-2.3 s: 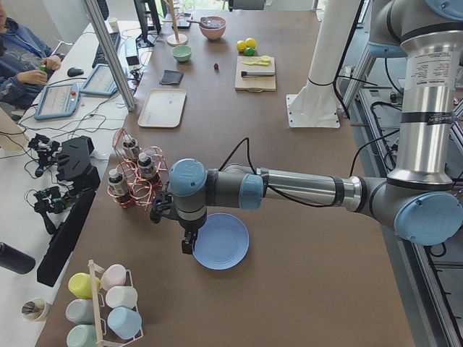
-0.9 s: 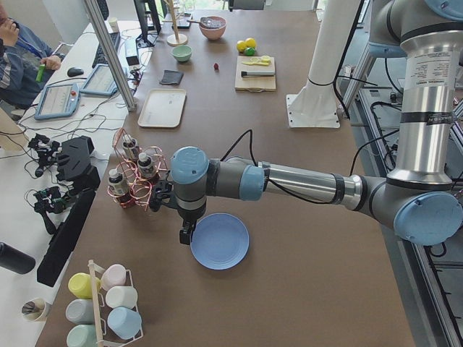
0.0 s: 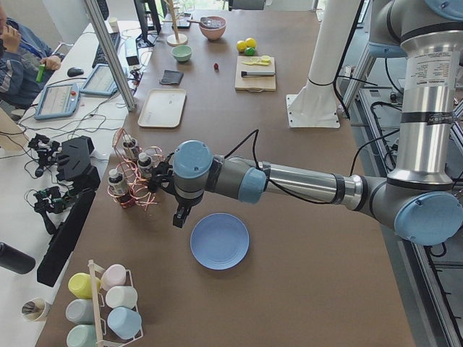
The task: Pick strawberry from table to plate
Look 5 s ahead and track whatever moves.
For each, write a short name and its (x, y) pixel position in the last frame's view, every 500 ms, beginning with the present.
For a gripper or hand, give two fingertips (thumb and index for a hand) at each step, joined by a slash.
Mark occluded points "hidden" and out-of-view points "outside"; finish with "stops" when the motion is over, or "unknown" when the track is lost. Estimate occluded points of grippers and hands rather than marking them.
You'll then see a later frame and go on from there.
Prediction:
blue plate: (220, 241) (220, 241) (220, 241) (220, 241) (220, 241) (220, 240) (223, 236) (225, 232) (217, 193) (213, 155) (216, 127)
robot's left gripper: (181, 221)/(193, 197) (180, 231)/(193, 207) (188, 269)/(200, 244) (202, 281)/(212, 257) (210, 283)/(219, 259) (213, 279)/(222, 260) (212, 276)/(220, 259) (215, 258)/(215, 257) (205, 223)/(205, 222) (207, 174)/(207, 173) (215, 143)/(215, 142)

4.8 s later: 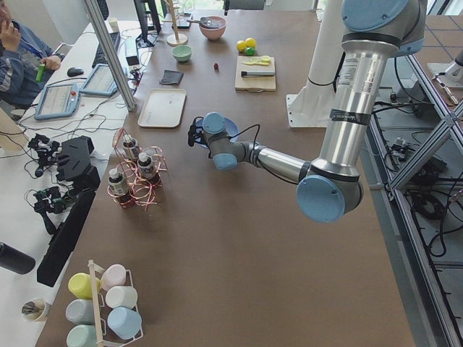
blue plate: (216, 133) (216, 115) (218, 110) stops
robot's left gripper: (213, 152)/(213, 151) (215, 132)/(215, 131) (217, 123)/(217, 122) (217, 126)/(218, 118) (211, 135)/(214, 119) (199, 154)/(205, 137) (194, 180)/(202, 161) (194, 183)/(202, 164) stops
robot's right gripper: (226, 17)/(226, 11) (226, 17)/(225, 11) (226, 17)/(225, 11) (223, 18)/(222, 12) (216, 28)/(216, 22) (213, 45)/(214, 38) (216, 57)/(217, 50) (213, 66)/(214, 59) (212, 68)/(213, 63) stops

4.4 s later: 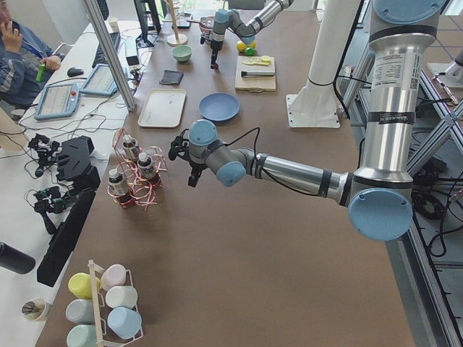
robot's left gripper: (194, 184)/(202, 165) (194, 184)/(202, 164) (194, 183)/(202, 164) (194, 184)/(202, 165) (194, 184)/(202, 165) (194, 184)/(202, 164) (194, 189)/(202, 170) (185, 209)/(196, 189) (187, 225)/(198, 203) (196, 233)/(204, 210) (198, 237)/(206, 214)
robot's right gripper: (212, 68)/(213, 63) (212, 69)/(214, 64) (216, 69)/(217, 64) (217, 70)/(217, 67) (216, 70)/(217, 67) (215, 68)/(216, 65) (213, 71)/(214, 69) (220, 86)/(221, 83) (228, 98)/(229, 96) (224, 104)/(226, 102) (218, 107)/(220, 104)

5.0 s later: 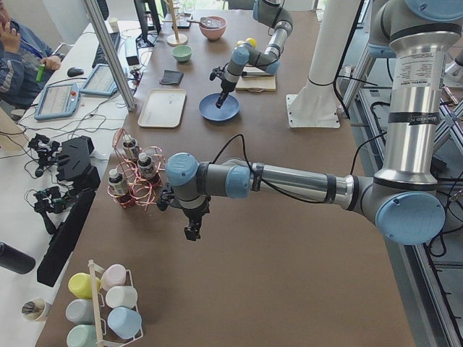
hand on the left: (9, 26)/(1, 22) (10, 25)/(2, 22) (10, 25)/(2, 21) (10, 25)/(2, 22) (10, 26)/(3, 23) (10, 27)/(3, 24) (18, 34)/(14, 33) (27, 40)/(27, 43) (34, 48)/(37, 52) (38, 56)/(41, 60) (42, 64)/(45, 68)
robot's left gripper: (197, 237)/(206, 214) (198, 238)/(207, 215) (198, 238)/(207, 215) (199, 239)/(208, 216) (204, 241)/(211, 218) (205, 246)/(213, 222) stops
robot's right gripper: (218, 106)/(220, 104) (217, 108)/(219, 106) (216, 109)/(219, 103) (209, 99)/(215, 92) (202, 75)/(206, 68) (207, 49)/(209, 41) (216, 26)/(215, 18) (225, 14)/(224, 7) stops

